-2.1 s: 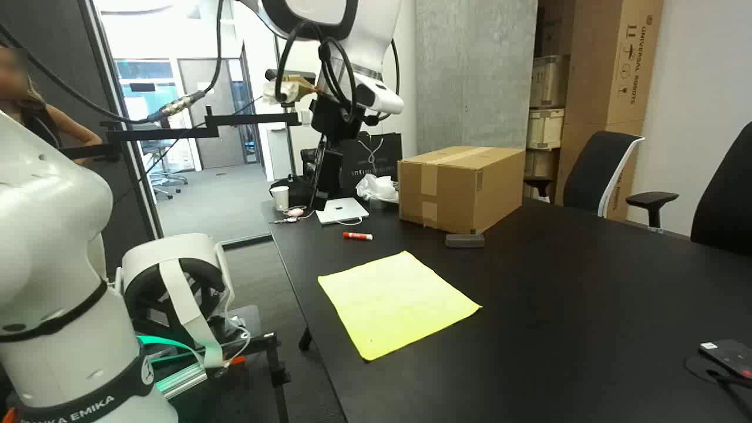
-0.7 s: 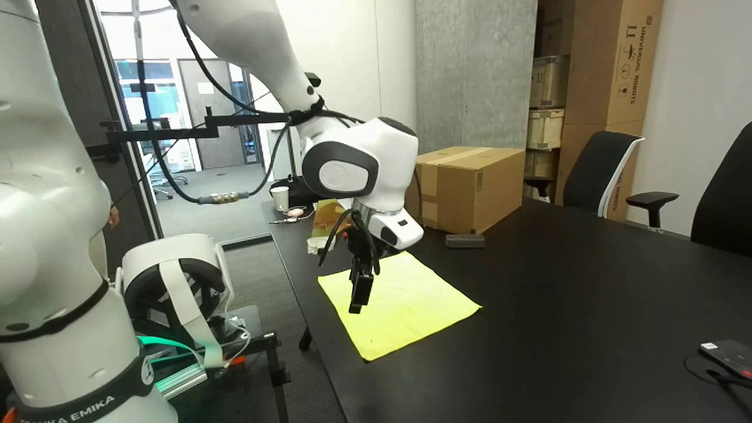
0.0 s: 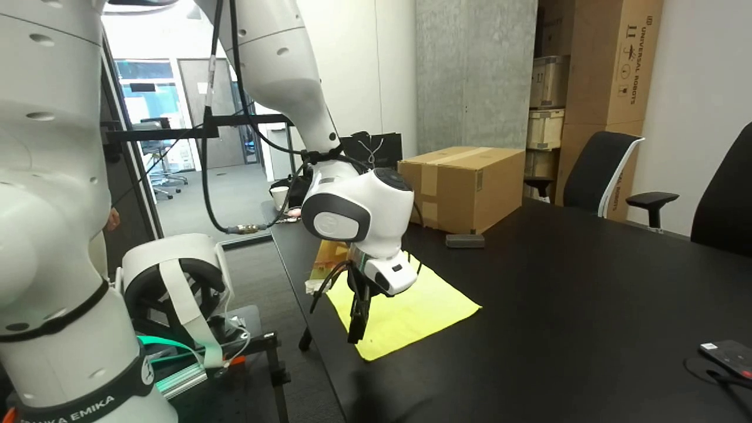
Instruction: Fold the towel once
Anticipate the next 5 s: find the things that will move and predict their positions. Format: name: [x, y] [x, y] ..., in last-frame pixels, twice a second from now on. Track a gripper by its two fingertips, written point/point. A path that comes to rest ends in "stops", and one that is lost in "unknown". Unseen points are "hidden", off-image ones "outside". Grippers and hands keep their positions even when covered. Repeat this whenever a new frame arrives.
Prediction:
yellow towel: [394, 302] [394, 302] [394, 302] [394, 302] [394, 302] [394, 301] [394, 300] [396, 298] [400, 295] [404, 291] [410, 287]
gripper: [353, 341]/[356, 308] [358, 360]/[362, 327] [363, 366]/[370, 333] [362, 362]/[369, 330] [368, 357]/[372, 332] [373, 350]/[375, 333] [373, 344]/[374, 336] [369, 337]/[369, 334] [371, 324]/[371, 322] [394, 291]/[394, 289] [420, 279]/[419, 278]

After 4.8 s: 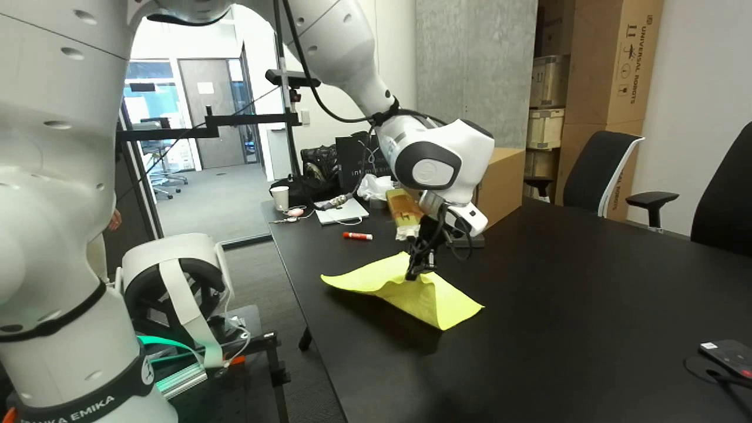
gripper: [410, 280]/[410, 279] [431, 272]/[430, 271] [445, 273]/[445, 272] [456, 295]/[455, 293] [458, 291]/[454, 277] [419, 290]/[407, 270] [375, 304]/[355, 284] [352, 291]/[327, 277] [352, 285]/[326, 276] [353, 289]/[329, 282] [349, 288]/[339, 286]

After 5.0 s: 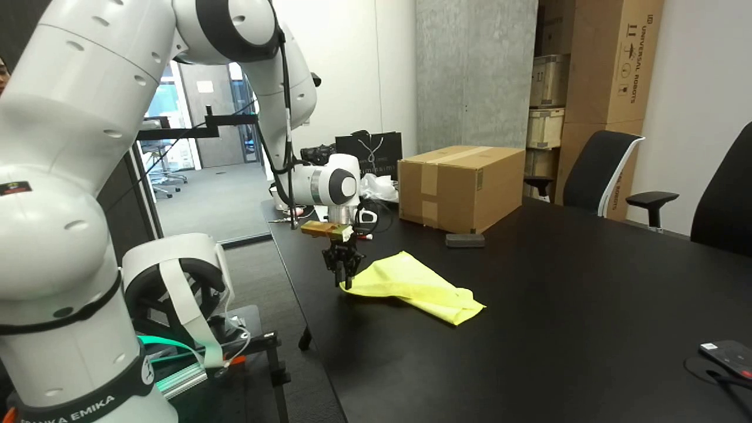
gripper: [349, 288]/[339, 286] [346, 283]/[345, 283] [358, 269]/[357, 269] [383, 243]/[382, 243] [397, 232]/[396, 232] [405, 229]/[404, 230] [421, 228]/[415, 230] [461, 230]/[442, 236] [467, 250]/[445, 248] [442, 257]/[426, 247] [415, 272]/[402, 259]

